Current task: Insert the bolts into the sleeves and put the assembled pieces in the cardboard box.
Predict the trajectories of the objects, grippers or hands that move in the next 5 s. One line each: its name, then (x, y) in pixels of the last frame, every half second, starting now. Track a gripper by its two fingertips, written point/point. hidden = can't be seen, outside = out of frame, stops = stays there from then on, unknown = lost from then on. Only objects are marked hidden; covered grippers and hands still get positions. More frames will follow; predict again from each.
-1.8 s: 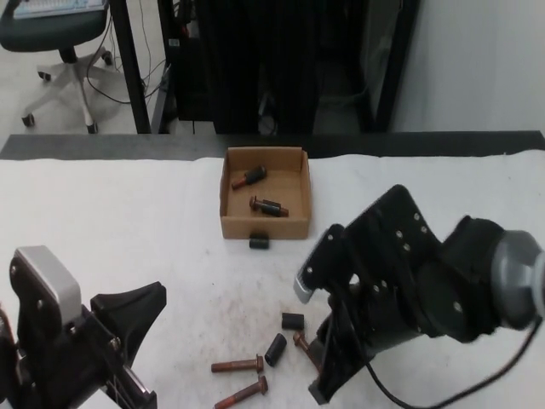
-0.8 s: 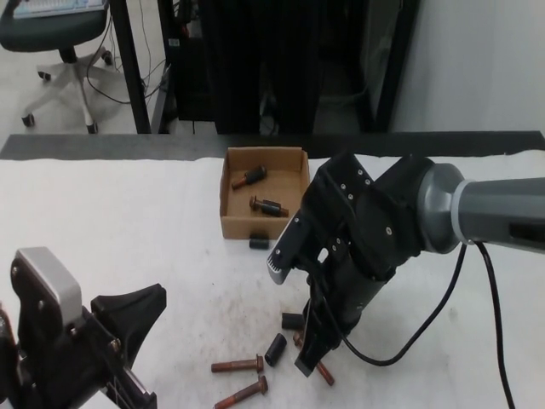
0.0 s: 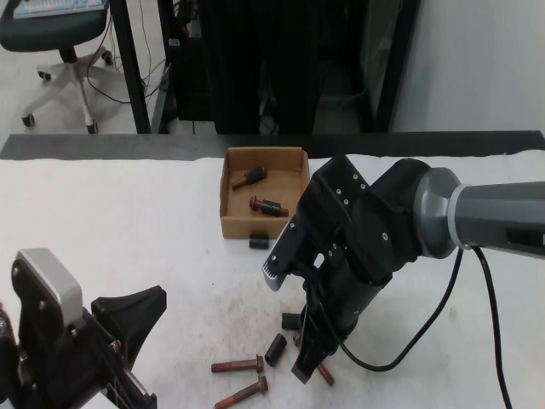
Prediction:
rusty bolt: (314, 359) (314, 359) (314, 358) (312, 354) (317, 341) (333, 285) (349, 230) (359, 208) (366, 209) (372, 209) (374, 210)
left gripper: (165, 303)/(160, 289) (165, 305)/(160, 290) (165, 306)/(160, 292) (165, 307)/(160, 292) (171, 300)/(166, 285) (201, 263)/(197, 249) (230, 227)/(229, 212) (250, 237)/(251, 220) (264, 277)/(269, 257) (278, 317)/(286, 294) (282, 329)/(291, 304)
right gripper: (301, 345)/(318, 324) (301, 353)/(318, 334) (300, 359)/(318, 341) (299, 355)/(315, 340) (305, 340)/(315, 330) (321, 283)/(330, 271) (336, 226)/(345, 213) (346, 203)/(355, 189) (353, 203)/(361, 188) (360, 203)/(367, 188) (361, 203)/(369, 187)

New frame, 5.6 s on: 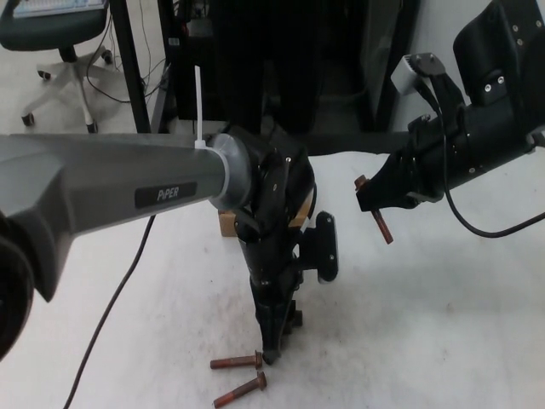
rusty bolt: (374, 210) (374, 210) (374, 210) (374, 210) (374, 210) (377, 207) (391, 194) (400, 148) (380, 121) (338, 142) (294, 178)
black sleeve: (291, 318) (291, 318) (291, 318) (291, 318) (291, 318) (292, 314) (296, 295) (321, 215) (294, 195) (266, 223) (267, 240)
left gripper: (284, 334)/(292, 308) (286, 334)/(294, 308) (288, 334)/(295, 308) (291, 334)/(297, 308) (291, 336)/(297, 309) (291, 332)/(298, 306) (295, 307)/(300, 288) (321, 223)/(324, 207) (299, 206)/(297, 186) (274, 237)/(269, 214) (274, 253)/(268, 229)
right gripper: (361, 203)/(369, 187) (361, 203)/(369, 187) (361, 203)/(369, 187) (361, 203)/(369, 187) (361, 203)/(369, 187) (364, 200)/(372, 185) (378, 186)/(386, 170) (392, 139)/(399, 125) (374, 112)/(382, 97) (331, 134)/(338, 118) (286, 171)/(292, 153)

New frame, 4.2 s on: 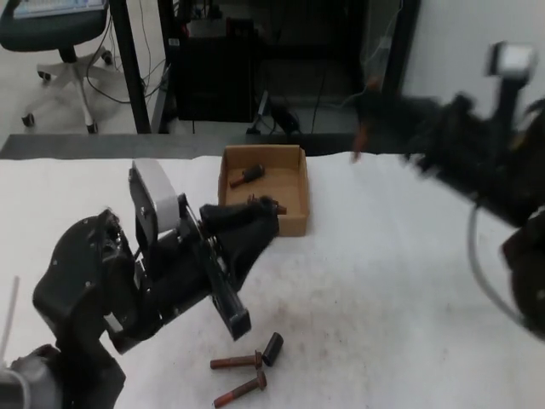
rusty bolt: (364, 120) (320, 156) (288, 183) (275, 196) (273, 192) (276, 177) (276, 180) (269, 190) (267, 199) (265, 209) (266, 212)
black sleeve: (266, 213) (267, 230) (268, 243) (271, 251) (272, 246) (269, 235) (269, 234) (268, 236) (267, 230) stops
left gripper: (274, 228)/(269, 205) (274, 244)/(269, 220) (275, 256)/(269, 232) (278, 264)/(271, 240) (278, 257)/(272, 234) (276, 247)/(270, 223) (277, 246)/(270, 222) (275, 248)/(269, 224) (275, 241)/(268, 217) (274, 234)/(266, 210) (274, 236)/(266, 212)
right gripper: (358, 112)/(366, 96) (313, 149)/(320, 132) (281, 176)/(287, 158) (267, 189)/(275, 169) (265, 187)/(273, 167) (267, 174)/(275, 152) (267, 177)/(276, 155) (260, 188)/(269, 168) (258, 196)/(267, 176) (257, 204)/(267, 174) (256, 208)/(268, 162)

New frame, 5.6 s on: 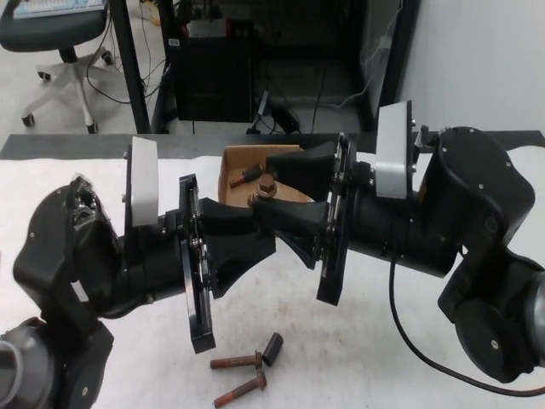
rusty bolt: (266, 214) (267, 217) (267, 228) (265, 229) (264, 228) (251, 164) (244, 124) (253, 142) (260, 159) (260, 175) (260, 191)
black sleeve: (265, 228) (266, 231) (266, 229) (265, 226) (264, 223) (251, 161) (246, 122) (254, 138) (261, 155) (262, 170) (263, 185)
left gripper: (274, 239)/(266, 215) (275, 242)/(267, 218) (275, 237)/(266, 213) (274, 234)/(266, 211) (273, 232)/(266, 210) (257, 170)/(255, 150) (250, 130)/(253, 116) (257, 146)/(262, 132) (263, 154)/(269, 140) (262, 130)/(268, 114) (262, 106)/(267, 88)
right gripper: (255, 210)/(268, 165) (257, 213)/(268, 171) (261, 230)/(267, 189) (276, 202)/(279, 169) (294, 164)/(295, 140) (332, 181)/(333, 169) (369, 210)/(371, 199) (368, 212)/(371, 200) (367, 215)/(369, 203) (362, 220)/(364, 207) (356, 225)/(358, 212)

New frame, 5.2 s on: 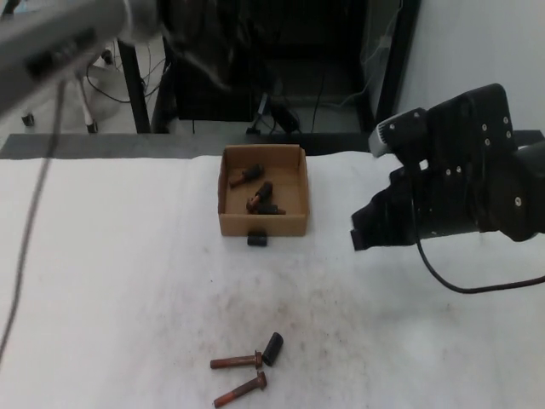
left gripper: (261, 96)/(267, 78) (206, 166)/(215, 146) (198, 243)/(208, 224) (222, 325)/(230, 309) (227, 353)/(235, 334) (230, 370)/(241, 350) (232, 375)/(244, 355) (233, 370)/(243, 350) (235, 376)/(244, 354) (239, 379)/(248, 356) (242, 383)/(252, 357)
right gripper: (354, 227)/(356, 214) (315, 259)/(313, 244) (302, 277)/(299, 261) (306, 285)/(302, 269) stops

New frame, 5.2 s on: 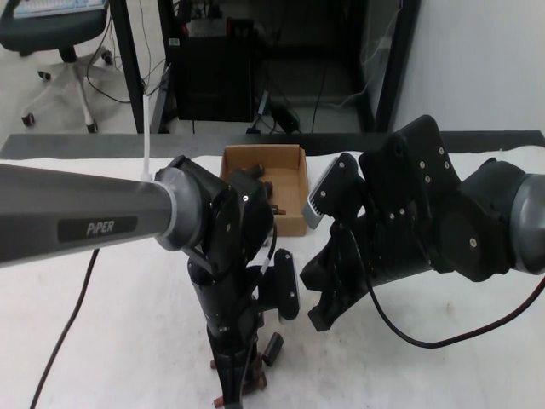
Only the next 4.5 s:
rusty bolt: (236, 362) (236, 339) (234, 223) (221, 133) (204, 191) (186, 250) (182, 262) stops
left gripper: (244, 384)/(254, 358) (243, 350)/(250, 333) (238, 230)/(243, 215) (229, 133)/(226, 116) (214, 190)/(207, 172) (199, 246)/(188, 227) (196, 257)/(184, 239) stops
right gripper: (307, 288)/(303, 272) (312, 284)/(308, 268) (329, 267)/(325, 252) (315, 276)/(309, 261) (304, 296)/(294, 280) (293, 316)/(279, 299) (289, 334)/(272, 317) (288, 349)/(268, 333) (287, 358)/(265, 341) (286, 366)/(262, 347)

